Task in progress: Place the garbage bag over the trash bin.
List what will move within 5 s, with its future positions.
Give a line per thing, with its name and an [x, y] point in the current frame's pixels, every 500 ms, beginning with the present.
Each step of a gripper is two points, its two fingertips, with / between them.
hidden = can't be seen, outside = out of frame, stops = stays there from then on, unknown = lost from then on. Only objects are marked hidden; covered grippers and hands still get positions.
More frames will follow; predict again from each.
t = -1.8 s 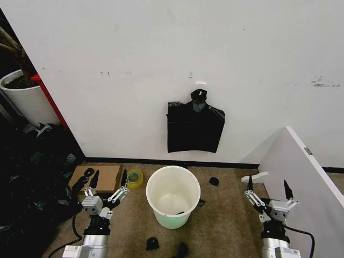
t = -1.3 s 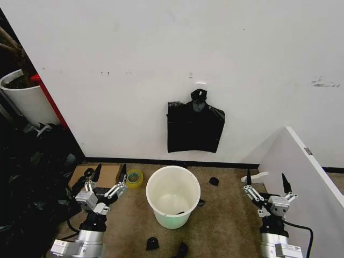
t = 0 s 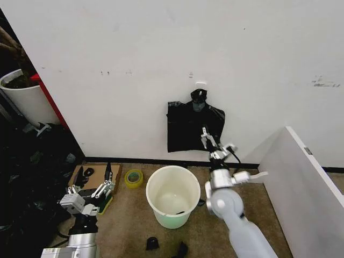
black garbage bag: [195, 125] [195, 125] [195, 125] [195, 124] [196, 125] [197, 128] [199, 131] [203, 138] [202, 144] [203, 146] [198, 147]
robot's left gripper: [83, 167]/[108, 163] [83, 169]/[109, 166] [84, 172]/[109, 168] [85, 174]/[109, 170] [85, 176]/[109, 172] [87, 176]/[111, 172] [87, 176]/[111, 172] [88, 171]/[113, 168] [90, 163]/[114, 161] stops
robot's right gripper: [217, 132]/[207, 124] [203, 116]/[197, 105] [202, 113]/[197, 101] [203, 109]/[200, 103] [202, 107]/[202, 107] [202, 121]/[202, 121] [204, 133]/[204, 133] [209, 157]/[209, 157] [204, 175]/[204, 175] [202, 190]/[202, 190] [199, 197]/[199, 197]

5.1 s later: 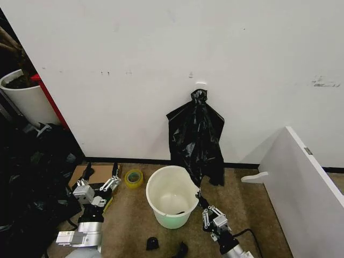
black garbage bag: [197, 147] [200, 142] [196, 134] [195, 133] [195, 133] [196, 133] [197, 133] [204, 135] [196, 135] stops
robot's left gripper: [91, 163]/[114, 161] [91, 164]/[114, 161] [91, 164]/[115, 161] [90, 164]/[114, 161] [89, 166]/[113, 162] [90, 166]/[114, 163] [90, 166]/[114, 163] [110, 141]/[131, 150] [148, 141]/[161, 157] [156, 130]/[168, 145] [166, 134]/[176, 148]
robot's right gripper: [199, 196]/[199, 196] [204, 180]/[199, 183] [221, 168]/[204, 178] [211, 148]/[198, 154] [209, 150]/[202, 153] [213, 150]/[205, 153] [214, 147]/[214, 147] [213, 140]/[213, 140] [203, 138]/[203, 138] stops

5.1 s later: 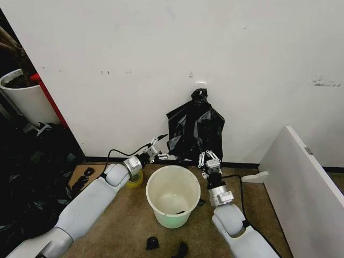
black garbage bag: [195, 134] [194, 133] [190, 137] [186, 148] [180, 159] [174, 169] [175, 179] [174, 177] [174, 181] [173, 185] [172, 190]
robot's left gripper: [166, 134]/[176, 147] [166, 135]/[169, 138] [159, 139]/[159, 139] [149, 153]/[149, 153] [149, 150]/[149, 151] [147, 160]/[147, 160] [148, 164]/[148, 164] [147, 166]/[147, 166] [154, 182]/[154, 182] [143, 191]/[143, 191] [134, 203]/[134, 203]
robot's right gripper: [201, 140]/[201, 140] [201, 141]/[200, 141] [204, 147]/[204, 147] [213, 168]/[213, 168] [204, 177]/[204, 177] [201, 173]/[201, 173] [190, 183]/[190, 183] [175, 185]/[175, 185] [179, 185]/[178, 185] [196, 199]/[196, 199] [202, 219]/[202, 219]

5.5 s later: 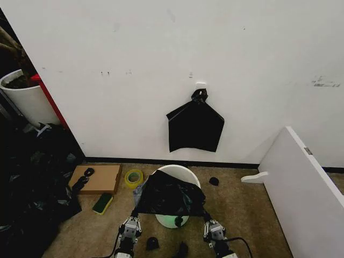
robot's left gripper: [135, 206]/[135, 206] [136, 203]/[136, 203] [135, 203]/[139, 203] [138, 194]/[149, 207] [127, 193]/[133, 213] [118, 190]/[125, 210] [119, 183]/[128, 203] [117, 177]/[127, 198] [88, 164]/[110, 171] [83, 169]/[107, 175] [85, 172]/[108, 177]
robot's right gripper: [205, 211]/[205, 211] [208, 205]/[207, 205] [206, 209]/[201, 212] [213, 207]/[199, 218] [215, 207]/[197, 219] [209, 212]/[195, 230] [203, 215]/[193, 238] [200, 212]/[191, 239] [213, 157]/[196, 162] [197, 161]/[183, 167] [194, 166]/[184, 172]

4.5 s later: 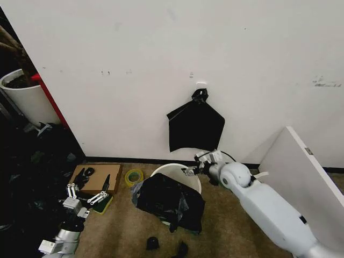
black garbage bag: [169, 202] [169, 202] [166, 198] [169, 203] [177, 201] [179, 197] [180, 196] [180, 196] [181, 196] [182, 195] [185, 194]
white plastic trash bin: [174, 194] [174, 194] [172, 192] [179, 196] [192, 199] [195, 198] stops
robot's left gripper: [83, 169]/[107, 175] [85, 172]/[108, 177] [87, 172]/[110, 178] [84, 173]/[107, 178] [95, 170]/[118, 176] [93, 172]/[116, 178] [94, 174]/[117, 180] [98, 175]/[121, 182] [100, 175]/[123, 182] [103, 176]/[125, 183] [131, 181]/[151, 190]
robot's right gripper: [197, 161]/[183, 167] [194, 166]/[184, 172] [188, 170]/[185, 172] [198, 179]/[198, 179] [215, 196]/[215, 196] [218, 199]/[217, 199] [228, 179]/[216, 174] [198, 171]/[177, 176] [198, 174]/[187, 176] [198, 176]/[198, 176] [204, 185]/[204, 185]

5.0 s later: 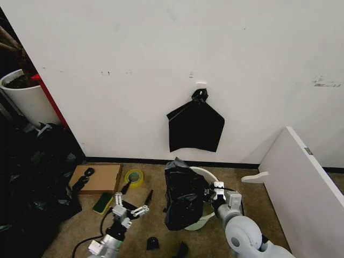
black garbage bag: [185, 194] [191, 190] [186, 191] [183, 190] [183, 190] [182, 190] [181, 191] [179, 194] [181, 202] [188, 198] [180, 177]
white plastic trash bin: [194, 198] [194, 198] [195, 198] [195, 198] [195, 198] [195, 198] [193, 199] [188, 200] [190, 212] [191, 219] [178, 200]
robot's left gripper: [131, 181]/[151, 190] [145, 179]/[163, 186] [140, 167]/[157, 170] [160, 174]/[178, 178] [164, 173]/[180, 178] [167, 179]/[181, 185] [171, 183]/[182, 187] [170, 187]/[173, 188] [170, 199]/[171, 199] [170, 199]/[170, 199] [158, 175]/[158, 175]
robot's right gripper: [204, 185]/[204, 185] [213, 183]/[213, 183] [204, 188]/[204, 188] [202, 187]/[202, 187] [201, 188]/[201, 188] [198, 186]/[198, 186] [196, 186]/[196, 186] [197, 184]/[197, 184] [199, 176]/[198, 176] [214, 166]/[214, 166] [210, 173]/[210, 173]

